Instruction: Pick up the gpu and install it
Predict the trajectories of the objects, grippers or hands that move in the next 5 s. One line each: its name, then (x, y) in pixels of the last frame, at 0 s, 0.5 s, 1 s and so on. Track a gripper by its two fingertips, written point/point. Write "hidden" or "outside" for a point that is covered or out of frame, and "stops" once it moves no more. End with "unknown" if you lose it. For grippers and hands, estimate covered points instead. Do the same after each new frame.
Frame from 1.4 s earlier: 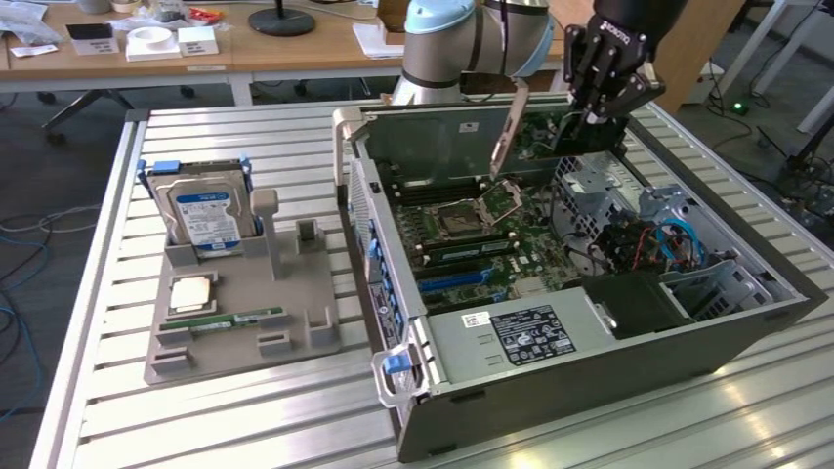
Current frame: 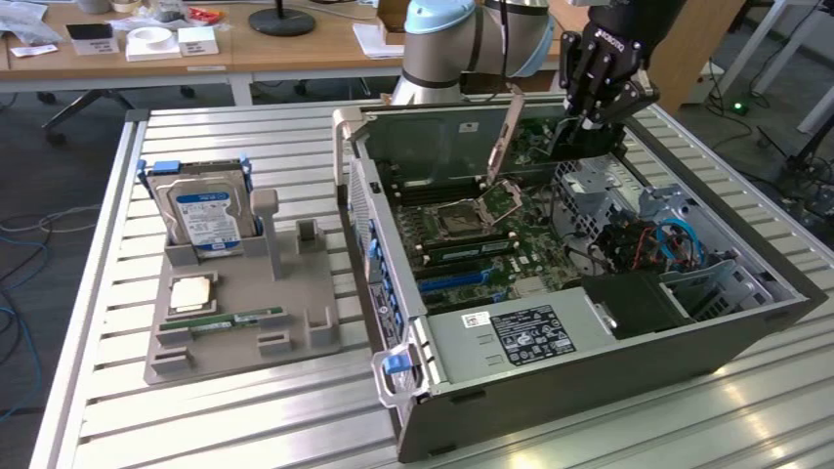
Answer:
green graphics card with black cooler: (556, 141) (556, 143) (554, 146) (551, 151) (550, 153) (549, 155) (549, 156) (546, 159) (543, 161) (541, 163) (538, 166)
gripper: (563, 136)/(570, 145) (562, 138)/(569, 147) (561, 140)/(568, 149) (558, 145)/(565, 154) (557, 147)/(564, 156) (556, 148)/(563, 157) (556, 149)/(563, 158) (553, 152)/(560, 161) (550, 155)/(557, 164) stops

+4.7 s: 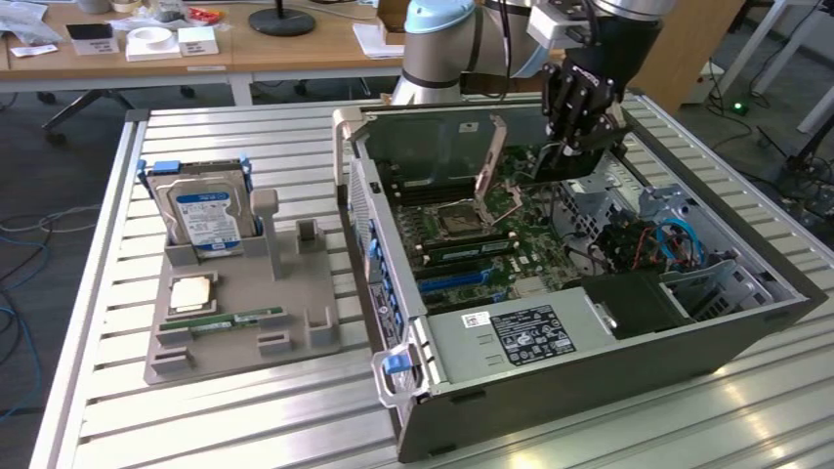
green graphics card with black cooler: (540, 164) (537, 167) (534, 169) (531, 172) (528, 174) (524, 177) (521, 179) (520, 179) (518, 180) stops
gripper: (547, 158)/(554, 167) (545, 160)/(551, 169) (542, 163)/(549, 172) (540, 165)/(547, 174) (536, 168)/(543, 177) (530, 170)/(536, 179) (528, 171)/(534, 180) (527, 172)/(533, 181) (524, 173)/(530, 182) stops

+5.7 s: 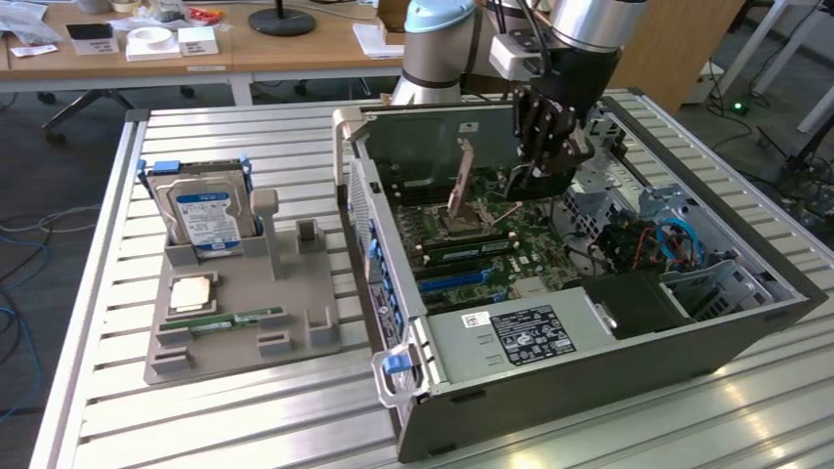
green graphics card with black cooler: (512, 185) (512, 186) (512, 187) (512, 188) (509, 191) (508, 195) (506, 198) (504, 199) stops
gripper: (519, 178)/(524, 187) (519, 179)/(525, 188) (519, 180)/(525, 189) (519, 181)/(525, 190) (518, 184)/(524, 193) (516, 186)/(522, 195) (514, 190)/(519, 199) stops

